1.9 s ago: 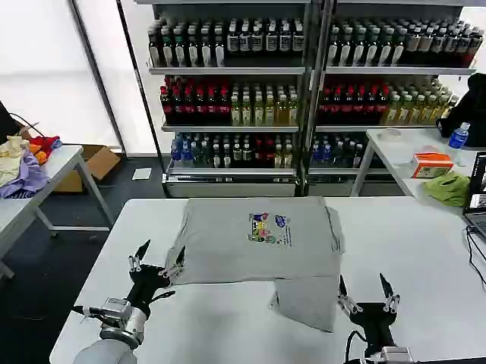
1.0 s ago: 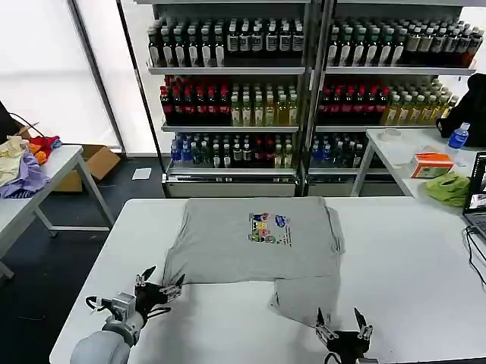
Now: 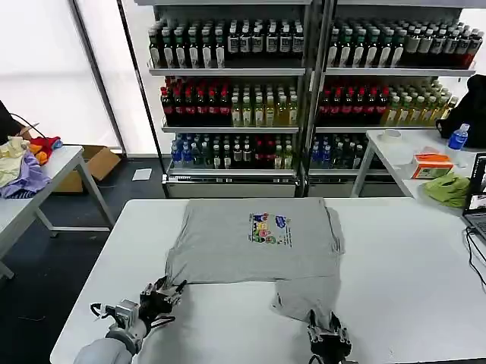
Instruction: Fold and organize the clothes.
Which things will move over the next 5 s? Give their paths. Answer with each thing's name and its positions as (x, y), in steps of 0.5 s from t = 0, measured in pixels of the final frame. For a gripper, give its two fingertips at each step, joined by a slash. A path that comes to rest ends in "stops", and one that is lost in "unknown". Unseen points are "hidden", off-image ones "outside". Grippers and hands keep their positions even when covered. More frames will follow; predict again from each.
grey printed T-shirt: (263, 246) (263, 246) (262, 242) (261, 232) (260, 226) stops
robot's left gripper: (178, 282)/(178, 282) (181, 281)/(181, 281) (181, 261)/(181, 261) (183, 232)/(183, 232) (195, 216)/(195, 216) (179, 217)/(200, 220) (173, 219)/(195, 221) (170, 222)/(193, 225) (171, 230)/(194, 234) (180, 234)/(180, 234) (182, 243)/(182, 243)
robot's right gripper: (320, 317)/(320, 317) (327, 311)/(327, 311) (337, 277)/(337, 277) (335, 243)/(335, 243) (330, 212)/(330, 212) (303, 209)/(326, 207) (302, 203)/(326, 205) (316, 219)/(341, 222) (320, 240)/(345, 243) (335, 246)/(335, 246) (338, 253)/(338, 253)

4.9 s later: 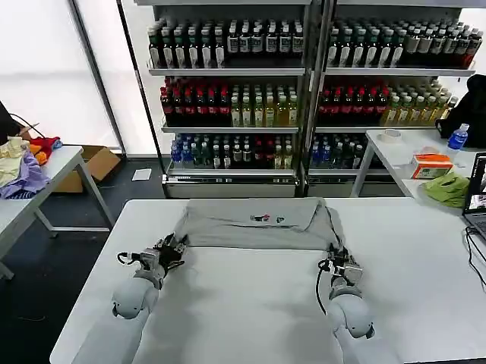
grey printed T-shirt: (260, 224) (260, 228) (260, 242) (260, 257) (262, 275) (264, 282) stops
robot's left gripper: (181, 240)/(182, 240) (181, 250)/(182, 250) (177, 256)/(177, 256) (173, 274)/(173, 274) (177, 302)/(178, 302) (162, 312)/(190, 321) (157, 283)/(187, 289) (158, 229)/(186, 235) (166, 193)/(191, 200) (164, 199)/(187, 205) (165, 218)/(187, 225)
robot's right gripper: (338, 251)/(338, 251) (340, 258)/(340, 258) (338, 263)/(338, 263) (345, 292)/(345, 292) (353, 317)/(353, 317) (341, 319)/(373, 323) (362, 283)/(396, 290) (363, 215)/(398, 214) (340, 187)/(368, 184) (315, 186)/(339, 182) (306, 198)/(328, 196)

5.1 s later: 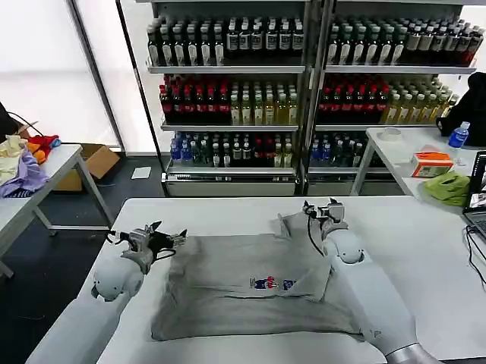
grey printed T-shirt: (262, 283) (262, 283) (262, 283) (261, 283) (260, 283) (259, 281) (258, 285) (258, 292) (258, 298) stops
robot's left gripper: (166, 222)/(188, 228) (170, 234)/(192, 240) (183, 241)/(183, 241) (187, 246)/(187, 246) (188, 243)/(188, 243) (185, 231)/(185, 231) (180, 234)/(180, 234) (181, 257)/(181, 257) (185, 268)/(185, 268) (173, 264)/(196, 273) (169, 262)/(195, 270)
robot's right gripper: (305, 200)/(327, 198) (302, 210)/(324, 208) (308, 216)/(316, 215) (314, 224)/(314, 224) (312, 221)/(312, 221) (313, 204)/(313, 204) (319, 212)/(319, 212) (338, 240)/(338, 240) (345, 265)/(345, 265) (328, 280)/(356, 280) (341, 270)/(371, 271)

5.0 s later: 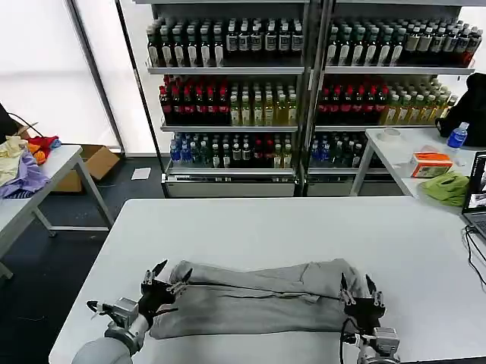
grey printed T-shirt: (258, 300) (258, 300) (259, 300) (260, 300) (248, 298) (179, 285) (175, 284) (192, 286) (198, 288) stops
robot's left gripper: (169, 262)/(195, 270) (158, 266)/(185, 266) (175, 279)/(176, 279) (178, 284)/(178, 284) (172, 278)/(172, 278) (90, 241)/(90, 241) (117, 236)/(117, 236) (187, 254)/(187, 254) (225, 264)/(225, 264) (233, 264)/(233, 264) (232, 263)/(256, 272)
robot's right gripper: (341, 270)/(371, 271) (343, 256)/(375, 257) (339, 256)/(371, 257) (342, 251)/(375, 252) (347, 245)/(380, 247) (347, 239)/(379, 241) (356, 241)/(389, 244) (358, 252)/(392, 256) (357, 259)/(390, 263) (352, 262)/(385, 266) (350, 261)/(382, 265)

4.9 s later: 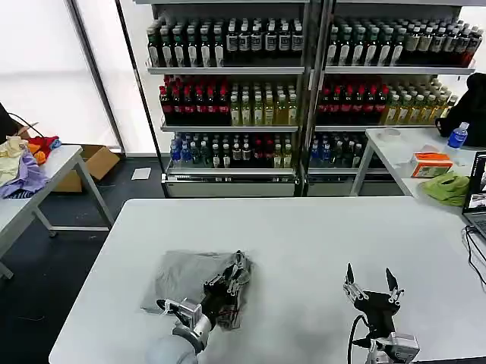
grey printed T-shirt: (198, 288) (199, 288) (199, 288) (199, 288) (199, 288) (200, 288) (186, 284) (126, 269) (120, 260) (180, 261) (216, 265)
robot's left gripper: (228, 263)/(253, 272) (223, 245)/(248, 248) (158, 249)/(183, 251) (147, 265)/(172, 267) (163, 274)/(166, 275) (167, 279)/(167, 279) (161, 274)/(161, 274) (86, 254)/(86, 254) (94, 235)/(94, 235) (210, 246)/(210, 246) (238, 247)/(263, 256)
robot's right gripper: (350, 261)/(383, 265) (342, 258)/(374, 260) (333, 256)/(364, 257) (330, 257)/(361, 258) (328, 259)/(359, 260) (327, 258)/(358, 259) (328, 256)/(358, 256) (322, 253)/(352, 254) (328, 256)/(358, 257) (337, 264)/(368, 266) (334, 269)/(365, 272)

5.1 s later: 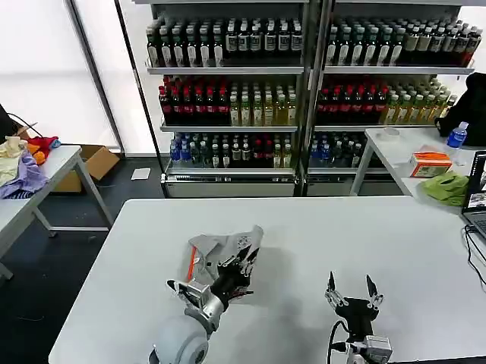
grey printed T-shirt: (221, 266) (229, 271) (232, 272) (232, 272) (232, 272) (267, 265) (302, 258) (309, 256) stops
robot's left gripper: (243, 245)/(268, 254) (230, 238)/(255, 247) (180, 237)/(204, 248) (160, 243)/(185, 253) (156, 246)/(181, 255) (154, 241)/(180, 249) (160, 246)/(187, 251) (171, 258)/(197, 263) (174, 263)/(200, 268) (174, 264)/(200, 270) (169, 249)/(196, 252)
robot's right gripper: (332, 269)/(363, 272) (313, 264)/(341, 266) (282, 254)/(307, 256) (264, 257)/(279, 258) (272, 262)/(272, 262) (302, 254)/(302, 254) (332, 238)/(356, 233) (313, 246)/(338, 237) (302, 265)/(326, 258) (298, 275)/(322, 271) (319, 243)/(346, 239)

